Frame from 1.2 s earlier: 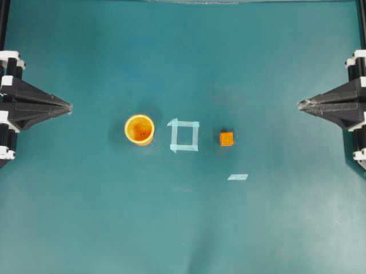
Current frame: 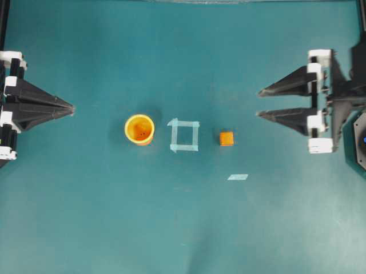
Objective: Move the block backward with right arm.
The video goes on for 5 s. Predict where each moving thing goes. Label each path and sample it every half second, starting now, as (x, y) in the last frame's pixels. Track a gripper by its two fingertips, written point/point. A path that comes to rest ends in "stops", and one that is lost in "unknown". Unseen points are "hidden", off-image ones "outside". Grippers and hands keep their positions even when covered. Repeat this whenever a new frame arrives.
orange block: (226, 139) (226, 139) (226, 139) (226, 139) (228, 137) (230, 128) (231, 96) (237, 43) (241, 14) hidden hidden
robot's right gripper: (263, 125)/(263, 86) (239, 141)/(241, 105) (233, 149)/(234, 115) (227, 156)/(226, 123) (223, 151)/(223, 127) (228, 144)/(229, 116) (222, 109)/(227, 82) (231, 47)/(242, 23) (228, 4)/outside outside outside

